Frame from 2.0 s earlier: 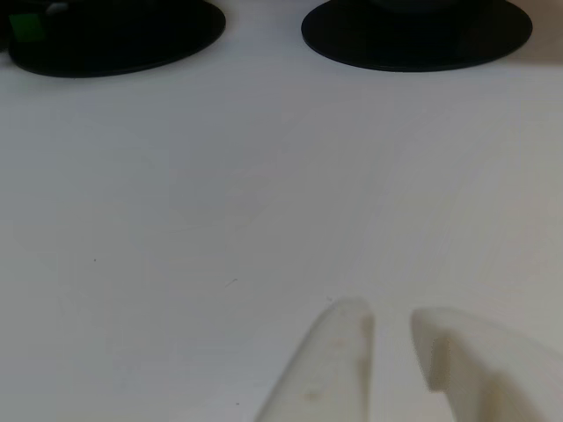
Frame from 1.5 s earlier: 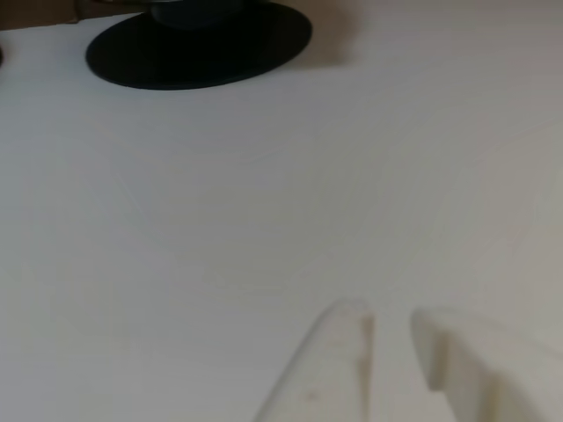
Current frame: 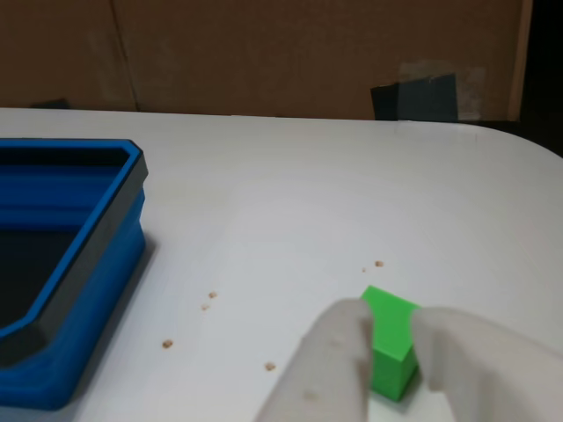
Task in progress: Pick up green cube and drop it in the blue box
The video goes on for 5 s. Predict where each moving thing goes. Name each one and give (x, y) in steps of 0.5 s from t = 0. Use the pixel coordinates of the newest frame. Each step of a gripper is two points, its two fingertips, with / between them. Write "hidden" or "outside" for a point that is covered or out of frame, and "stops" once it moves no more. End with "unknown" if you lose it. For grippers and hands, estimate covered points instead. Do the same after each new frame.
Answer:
green cube: (392, 342) (389, 368) (387, 418) hidden hidden (438, 393) (451, 368) (432, 304) (424, 265) (427, 258) (469, 336)
white robot gripper: (359, 302)/(421, 312) (359, 302)/(421, 312) (359, 302)/(421, 312) (359, 302)/(421, 312) (359, 302)/(421, 312) (359, 302)/(421, 312) (359, 302)/(421, 312) (359, 302)/(474, 307) (359, 302)/(530, 307) (359, 302)/(561, 312) (359, 302)/(561, 312)

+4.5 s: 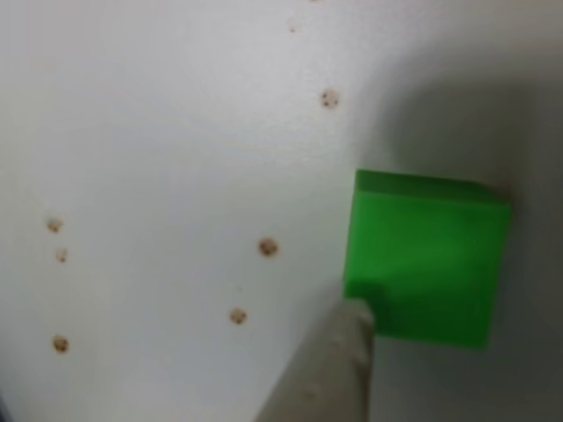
green cube: (427, 258) (469, 336) (477, 338) stops

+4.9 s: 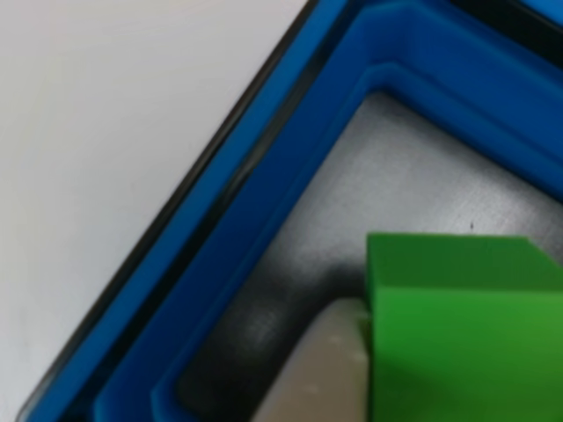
green cube: (473, 338) (473, 338) (466, 334) (431, 309) (395, 284) (376, 183) (356, 82) (340, 15) (340, 82) (352, 83) (402, 83)
white robot gripper: (355, 302)/(559, 306) (355, 302)/(559, 306) (356, 302)/(559, 307) (357, 302)/(561, 309) (359, 302)/(561, 312) (359, 302)/(561, 312) (359, 302)/(561, 312) (359, 302)/(545, 312) (359, 302)/(457, 310) (359, 302)/(439, 309) (359, 302)/(439, 309)

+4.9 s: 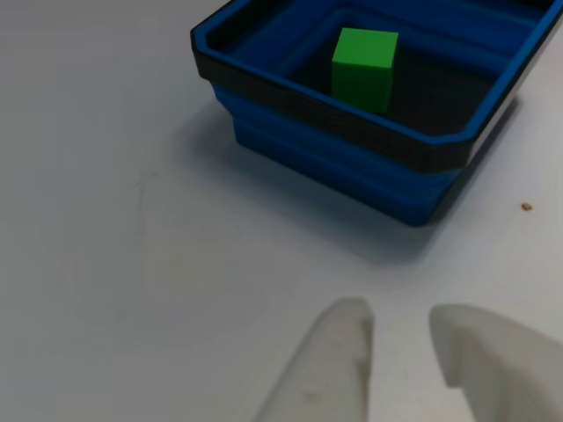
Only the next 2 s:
green cube: (364, 70) (552, 134) hidden hidden hidden

